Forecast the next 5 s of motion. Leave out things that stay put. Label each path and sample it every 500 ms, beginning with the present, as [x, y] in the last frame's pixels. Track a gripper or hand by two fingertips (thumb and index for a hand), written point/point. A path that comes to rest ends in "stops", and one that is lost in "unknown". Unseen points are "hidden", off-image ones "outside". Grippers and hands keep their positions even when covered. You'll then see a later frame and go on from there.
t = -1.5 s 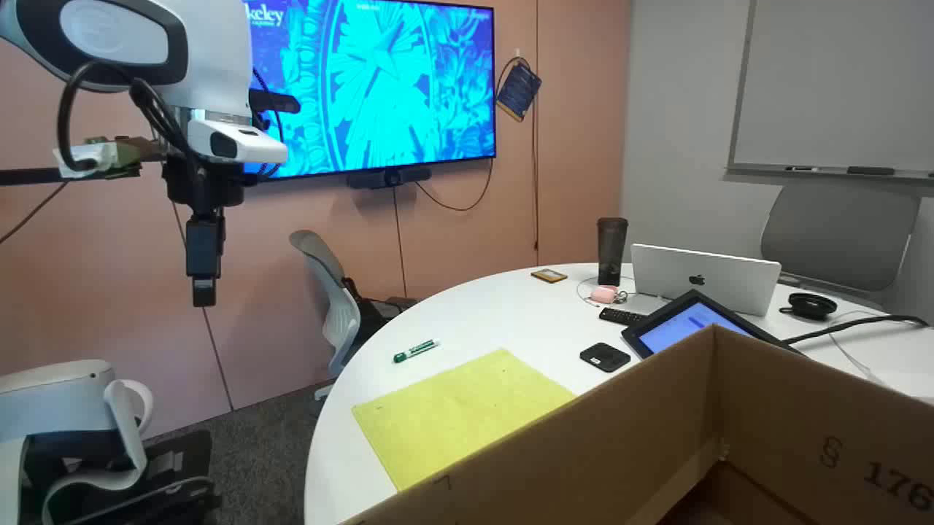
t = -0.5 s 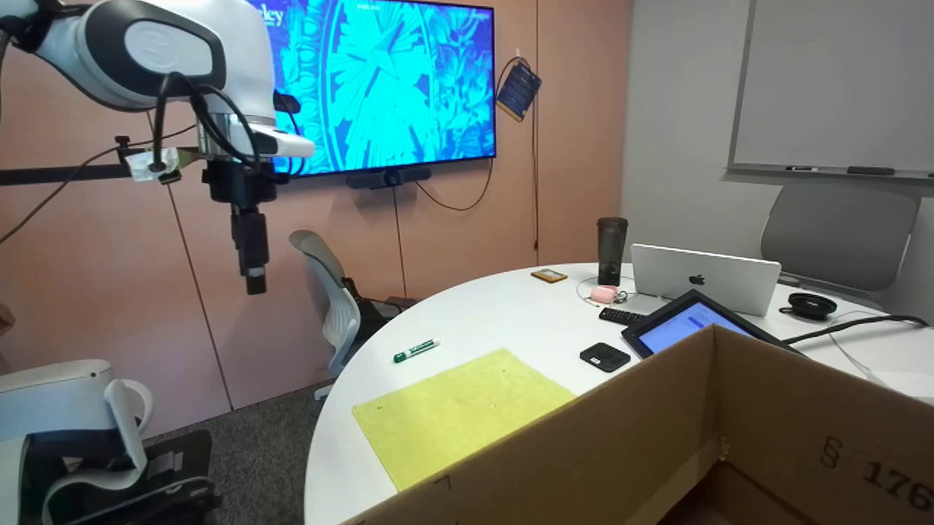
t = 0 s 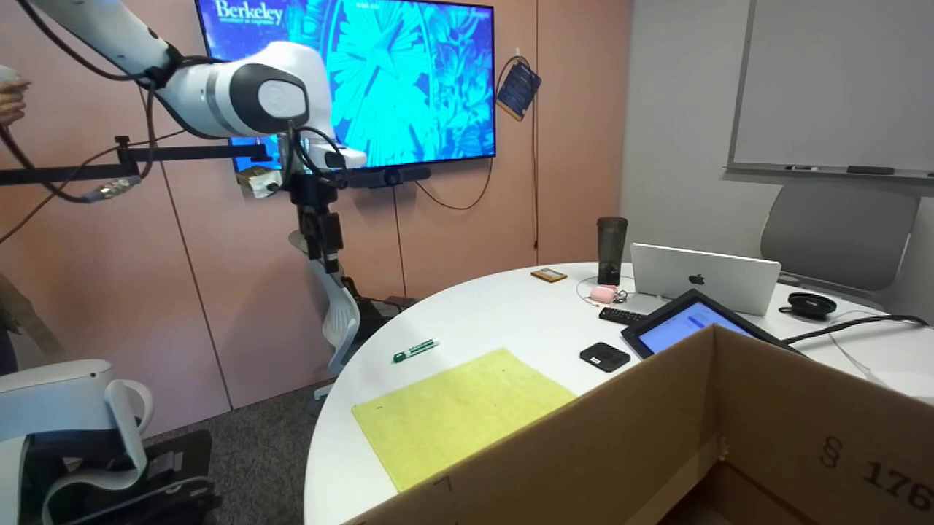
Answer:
green marker: [416, 351] [416, 351] [416, 351] [416, 351] [416, 351] [413, 347] [419, 332] [426, 317] [434, 311] [446, 364] [458, 396]
human hand: [15, 77]/[31, 82] [28, 115]/[50, 118] [40, 153]/[68, 153] [53, 189]/[86, 188] [44, 207]/[72, 206] outside outside outside outside outside outside
gripper: [334, 271]/[317, 259] [349, 269]/[331, 260] [370, 296]/[352, 286] [404, 321]/[385, 311] [417, 347]/[398, 334] [412, 353]/[404, 347] [410, 351]/[407, 348] [417, 320]/[414, 317] [431, 313]/[429, 310] [441, 372]/[441, 368] [454, 408]/[454, 403]

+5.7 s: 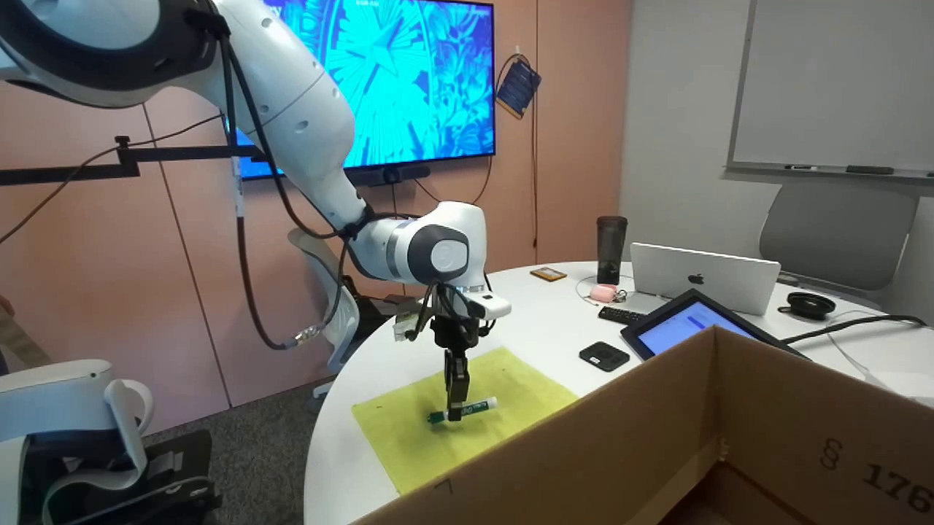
green marker: [463, 411] [471, 416] [473, 426] [473, 426] [473, 426] [473, 426] [473, 426] [469, 431] [465, 437] [463, 440] hidden
gripper: [455, 419]/[453, 415] [465, 424]/[463, 419] [467, 433]/[459, 415] [458, 426]/[453, 398] [426, 464]/[436, 421] [405, 516]/[431, 465] outside/[435, 490] outside/[423, 514] outside [416, 497]/[418, 495] [416, 415]/[417, 413]

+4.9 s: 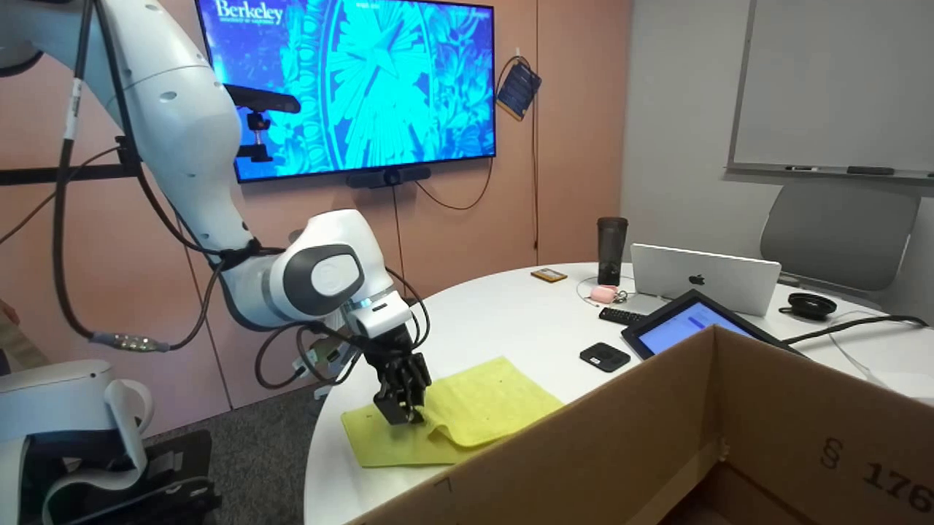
yellow cloth: [452, 417] [447, 406] [436, 404] stops
human hand: [7, 315]/[16, 322] [5, 315]/[12, 322] [3, 315]/[9, 322] outside outside outside outside [4, 191]/[18, 199] [6, 219]/[20, 225] [5, 251]/[16, 257] [3, 283]/[11, 290]
gripper: [419, 424]/[420, 423] [390, 390]/[390, 389] [379, 400]/[380, 398] [384, 377]/[381, 363] [412, 345]/[407, 325] [459, 356]/[459, 334] [479, 373]/[479, 352] [487, 371]/[481, 354] [505, 378]/[494, 363] [509, 388]/[495, 371] [510, 387]/[502, 377]

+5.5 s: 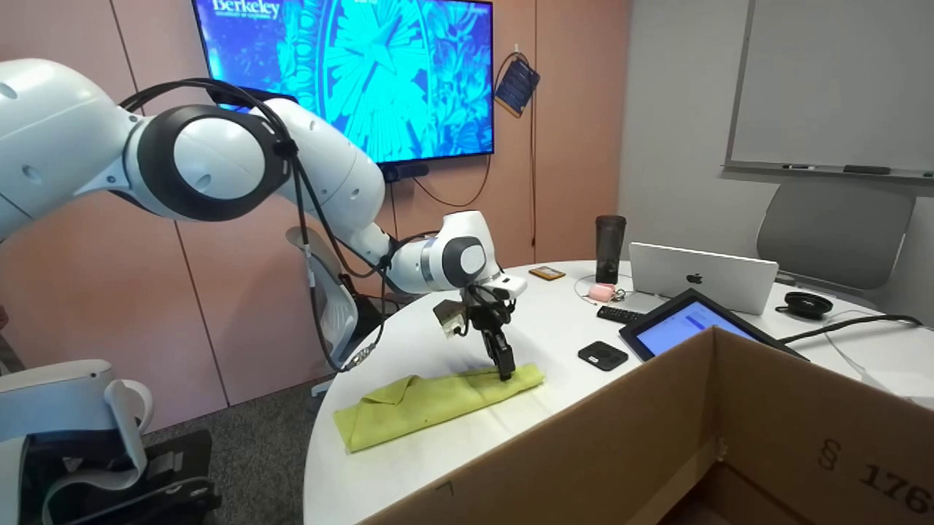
yellow cloth: [433, 405] [432, 406] [413, 410] [391, 419] [363, 429] [346, 432] [375, 425] [416, 414] [457, 404] [479, 396] [464, 391]
human hand: [1, 314]/[6, 321] [6, 318]/[15, 325] [12, 316]/[21, 324] [18, 317]/[29, 324] [22, 319]/[32, 327] [22, 317]/[32, 325] [23, 313]/[34, 321] [25, 309]/[36, 317] [26, 305]/[38, 312] [27, 311]/[38, 318] [34, 312]/[44, 319]
gripper: [507, 381]/[506, 379] [495, 376]/[495, 374] [457, 377]/[457, 377] [427, 375]/[428, 375] [378, 403]/[379, 403] [362, 420]/[363, 420] [367, 417]/[368, 417] [410, 405]/[411, 404] [478, 400]/[479, 400] [500, 391]/[501, 391] [485, 360]/[486, 360]

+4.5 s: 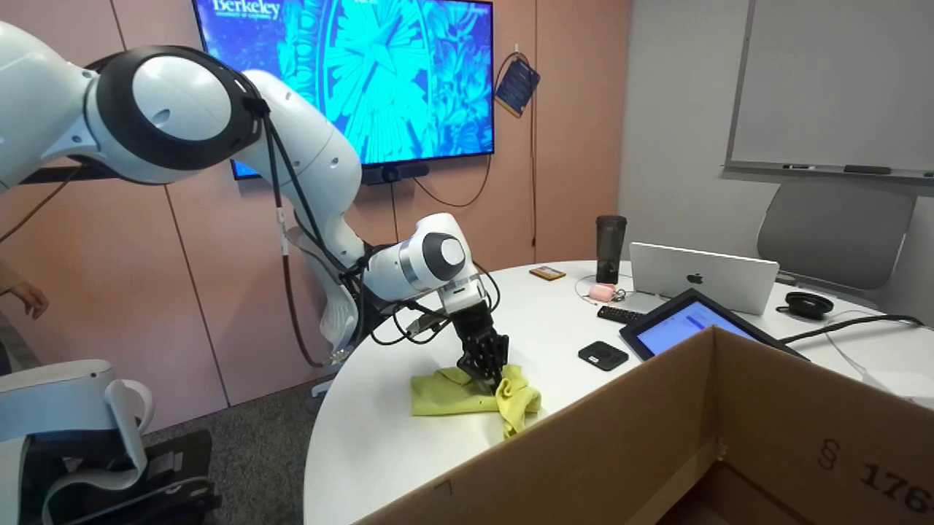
yellow cloth: [480, 397] [467, 391] [419, 392] [408, 386] [397, 379] [400, 378] [400, 378] [400, 378] [401, 378] stops
gripper: [500, 393]/[501, 392] [487, 362]/[488, 362] [439, 365]/[439, 365] [414, 387]/[422, 382] [394, 376]/[411, 361] [377, 365]/[392, 345] [369, 385]/[372, 363] [370, 405]/[357, 385] [370, 416]/[354, 398] [365, 413]/[358, 404] [359, 404]/[359, 403]

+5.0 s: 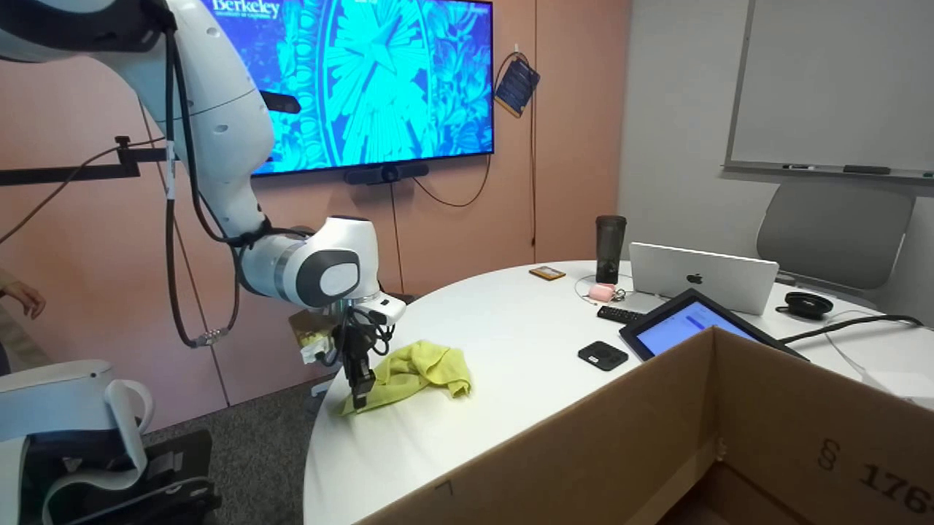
yellow cloth: [407, 375] [411, 373] [422, 365] [445, 356] [466, 343] [467, 344] [455, 354] [441, 362] [427, 370] [432, 372] [441, 372]
gripper: [359, 404]/[359, 403] [362, 386]/[362, 386] [385, 352]/[385, 351] [413, 335]/[413, 334] [439, 315]/[439, 314] [436, 319]/[436, 319] [406, 338]/[406, 338] [381, 352]/[381, 351] [376, 355]/[376, 354] [401, 338]/[401, 337] [413, 359]/[413, 358]

